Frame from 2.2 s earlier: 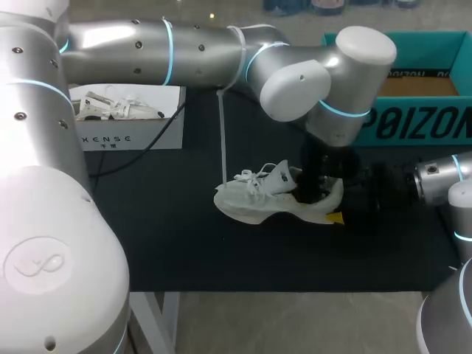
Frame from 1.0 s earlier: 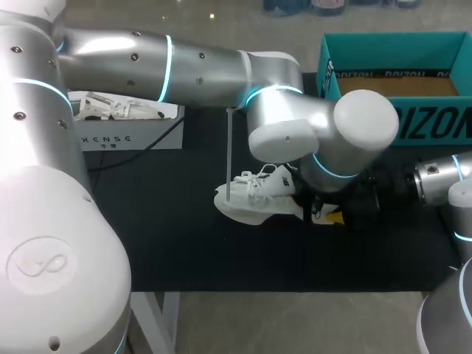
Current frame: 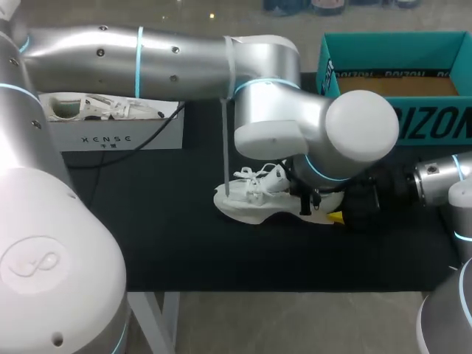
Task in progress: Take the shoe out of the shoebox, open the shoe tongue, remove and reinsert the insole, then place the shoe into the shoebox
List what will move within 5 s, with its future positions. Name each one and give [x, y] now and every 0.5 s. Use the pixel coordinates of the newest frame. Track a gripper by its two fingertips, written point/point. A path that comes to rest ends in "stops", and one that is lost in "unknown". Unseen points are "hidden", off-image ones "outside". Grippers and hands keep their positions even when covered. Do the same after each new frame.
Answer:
blue and black insole: hidden hidden [288, 192] [289, 192] [286, 194] [289, 192] [293, 189] [327, 169] [326, 128] [313, 83] [298, 70]
robot's left gripper: [292, 190]/[292, 190] [290, 184]/[291, 184] [305, 188]/[305, 188] [314, 186]/[314, 188] [312, 182]/[312, 194] [311, 183]/[312, 192] [317, 184]/[317, 185] [349, 167]/[350, 168] [345, 101]/[345, 103] [318, 71]/[318, 73] [313, 67]/[313, 68]

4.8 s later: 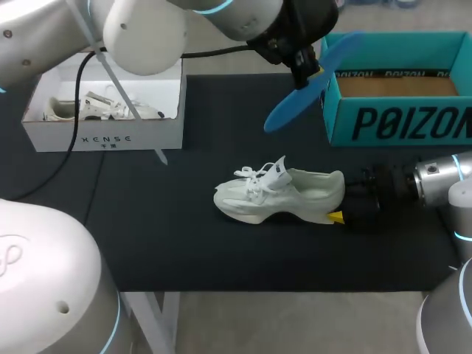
blue and black insole: [313, 83] [275, 51] [271, 44] [270, 33] [271, 21] [273, 9] stops
robot's left gripper: [317, 72]/[318, 73] [277, 40]/[277, 40] [254, 22]/[253, 22] outside outside outside stops
robot's right gripper: [327, 217]/[325, 192] [327, 217]/[325, 192] [327, 217]/[325, 192] [327, 217]/[325, 192] [327, 217]/[325, 192] [327, 217]/[325, 192] [327, 219]/[325, 191] [345, 213]/[345, 185] [371, 193]/[374, 163] [374, 176]/[375, 144] [371, 172]/[370, 140]

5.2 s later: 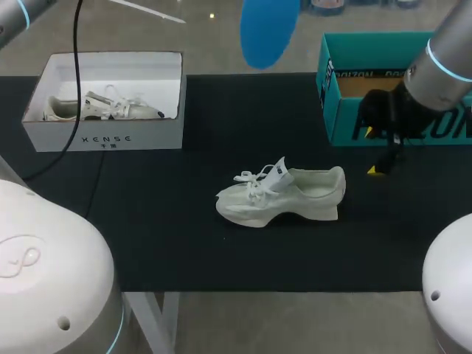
white sneaker: [281, 196] [281, 196] [281, 196] [281, 196] [281, 196] [281, 196] [281, 196] [281, 196] [280, 197] [292, 191] [306, 182]
robot's right gripper: [372, 173]/[370, 141] [361, 173]/[356, 142] [361, 175]/[356, 143] [361, 175]/[356, 143] [342, 171]/[340, 140] [322, 176]/[321, 146] [319, 186]/[317, 157] [314, 188]/[312, 165] [315, 183]/[315, 181] [322, 171]/[322, 169] [344, 158]/[344, 156]

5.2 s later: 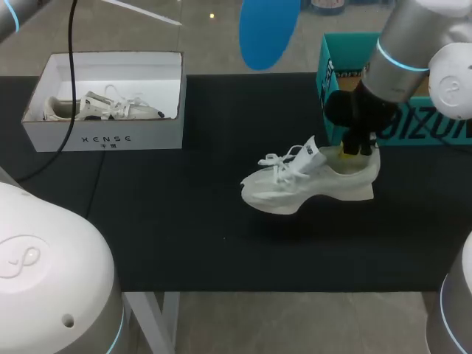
white sneaker: [311, 178] [316, 173] [326, 164] [326, 166] [324, 171] [321, 180] [321, 194] stops
robot's right gripper: [343, 157]/[343, 156] [347, 158]/[347, 157] [364, 165]/[365, 164] [368, 166]/[370, 166] [349, 191]/[351, 191] [346, 206]/[348, 206] [346, 221]/[348, 221] [340, 215]/[354, 217] [344, 181]/[384, 184] [351, 176]/[393, 180] [364, 145]/[402, 158]

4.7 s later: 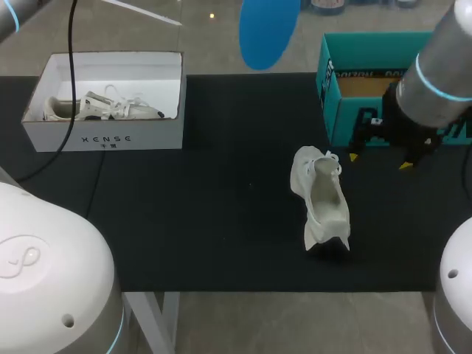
robot's right gripper: [354, 158]/[395, 165] [367, 141]/[402, 159] [373, 129]/[397, 159] [367, 116]/[374, 152] [376, 110]/[377, 148] [371, 104]/[370, 142] [351, 97]/[350, 136] [350, 95]/[348, 134] [334, 86]/[337, 125] [318, 80]/[319, 119] [320, 77]/[321, 117]

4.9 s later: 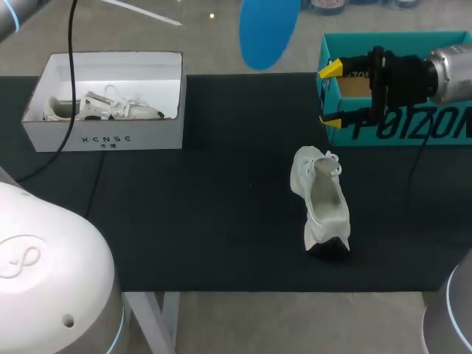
blue and black insole: [271, 11] [271, 11] [272, 10] [282, 28] [291, 45] [289, 49] [291, 59] [296, 99] [286, 115] [294, 115] [313, 108]
robot's left gripper: outside outside outside outside [276, 28]/[275, 29] [274, 34]/[274, 35] [275, 37]/[274, 38] [280, 96]/[280, 98] [273, 111]/[272, 112] [280, 114]/[280, 115] [307, 105]/[307, 106]

